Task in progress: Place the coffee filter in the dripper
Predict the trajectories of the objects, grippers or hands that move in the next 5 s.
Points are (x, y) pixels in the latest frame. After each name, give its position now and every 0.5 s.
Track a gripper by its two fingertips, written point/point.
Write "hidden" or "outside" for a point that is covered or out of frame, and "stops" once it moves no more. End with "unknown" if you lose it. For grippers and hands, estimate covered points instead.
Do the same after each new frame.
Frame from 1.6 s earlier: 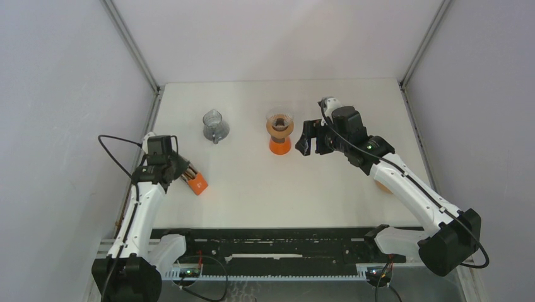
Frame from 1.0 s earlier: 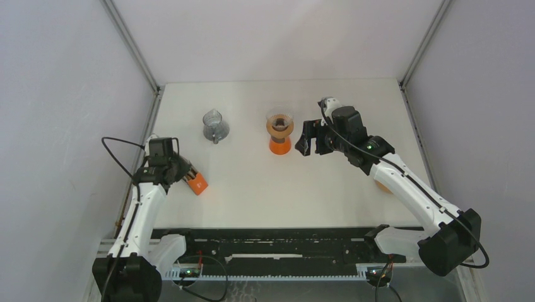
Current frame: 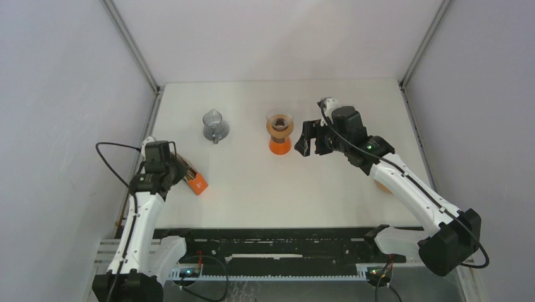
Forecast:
white paper coffee filter: (183, 167) (177, 163) (173, 153) (183, 134) (208, 123) (226, 119) (239, 120) (248, 123) (249, 126) (249, 130) (251, 133)
robot's left gripper: (184, 169)/(184, 169) (177, 165)/(177, 165) (169, 158)/(169, 158) (179, 141)/(179, 141) (201, 131)/(201, 131) (216, 123)/(216, 123) (228, 124)/(228, 124) (238, 127)/(238, 127) (240, 128)/(240, 128) (239, 129)/(239, 128) (224, 138)/(227, 132)
robot's right gripper: (296, 146)/(315, 142) (296, 146)/(314, 142) (291, 148)/(309, 143) (277, 155)/(293, 143) (265, 161)/(277, 143) (260, 166)/(268, 142) (252, 155)/(262, 132) (251, 144)/(261, 126) (254, 136)/(260, 128) (257, 133)/(257, 133) (262, 137)/(262, 137)

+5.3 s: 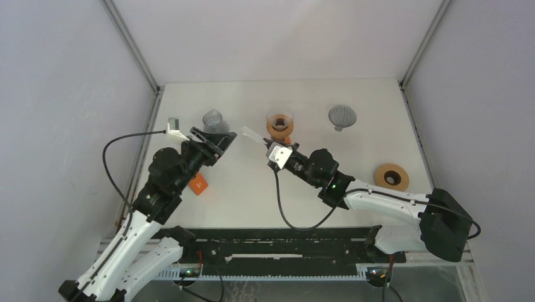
white paper coffee filter: (253, 134) (253, 134) (253, 134) (252, 136) (251, 138) (257, 145) (264, 152) (265, 158) (264, 162) stops
robot's left gripper: (229, 140)/(235, 133) (240, 142)/(245, 135) (240, 141)/(245, 134) (240, 141)/(246, 134) (238, 140)/(242, 133) (221, 135)/(234, 135) (231, 139)/(244, 153) (248, 146)/(253, 161) (255, 153)/(256, 159) (253, 156)/(254, 159) (251, 156)/(252, 158)
robot's right gripper: (264, 138)/(264, 138) (264, 137)/(264, 137) (264, 139)/(264, 139) (262, 141)/(262, 141) (261, 140)/(261, 140) (269, 146)/(269, 146) (275, 155)/(275, 155) (274, 161)/(274, 161) (270, 166)/(270, 166) stops

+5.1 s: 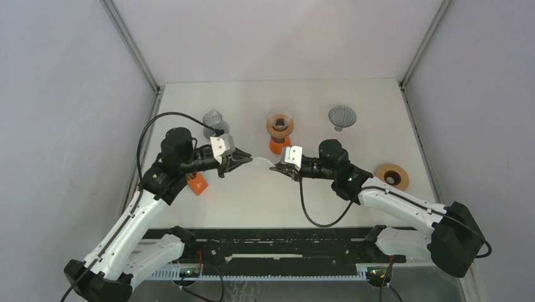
white paper coffee filter: (262, 163) (262, 164) (261, 166) (260, 168) (258, 170) (252, 169) (250, 150) (252, 140) stops
robot's left gripper: (252, 156)/(252, 158) (251, 156)/(251, 157) (253, 159)/(253, 161) (254, 163)/(255, 166) (256, 169)/(256, 169) (254, 163)/(254, 163) (245, 145)/(245, 145) (248, 136)/(248, 136) stops
robot's right gripper: (269, 168)/(269, 168) (269, 170)/(269, 170) (268, 171)/(268, 171) (268, 171)/(268, 171) (266, 170)/(266, 170) (267, 172)/(269, 157) (271, 161)/(280, 142) (256, 155)/(270, 139) (251, 150)/(266, 136) (248, 147)/(264, 134) (255, 140)/(268, 132)

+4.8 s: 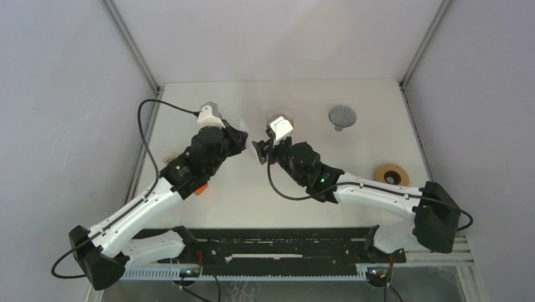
white paper coffee filter: (249, 137) (252, 137) (257, 130) (265, 120) (271, 114) (275, 113) stops
robot's left gripper: (246, 133)/(246, 133) (248, 133)/(248, 133) (251, 128)/(252, 128) (252, 116)/(258, 115) (259, 109)/(267, 108) (264, 107)/(274, 106) (260, 109)/(274, 108) (260, 114)/(275, 113) (258, 118)/(271, 119) stops
robot's right gripper: (253, 142)/(267, 132) (257, 139)/(263, 134) (261, 130)/(261, 130) (270, 117)/(270, 117) (276, 111)/(276, 111) (280, 111)/(280, 111) (284, 110)/(284, 110) (285, 110)/(285, 110) (287, 109)/(289, 108) (287, 109)/(296, 107) (287, 115)/(296, 113)

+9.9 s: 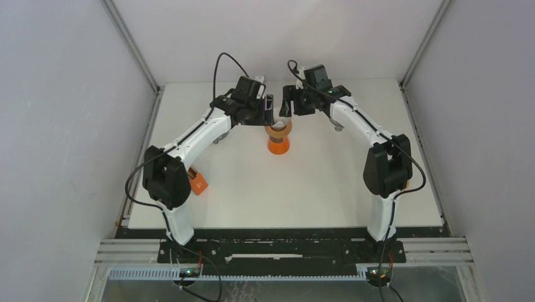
robot's left gripper: (257, 122)/(273, 122) (254, 119)/(272, 119) (252, 114)/(270, 114) (252, 120)/(269, 120) (252, 120)/(270, 120) (251, 120)/(269, 120) (251, 119)/(269, 118) (249, 113)/(269, 113) (232, 109)/(253, 106) (214, 128)/(236, 123) (236, 118)/(257, 114)
robot's right gripper: (282, 113)/(296, 112) (284, 111)/(299, 109) (284, 110)/(299, 109) (286, 112)/(301, 110) (285, 114)/(300, 112) (286, 111)/(301, 110) (284, 109)/(302, 107) (284, 108)/(302, 106) (289, 109)/(308, 106) (300, 120)/(320, 116) (290, 112)/(308, 108)

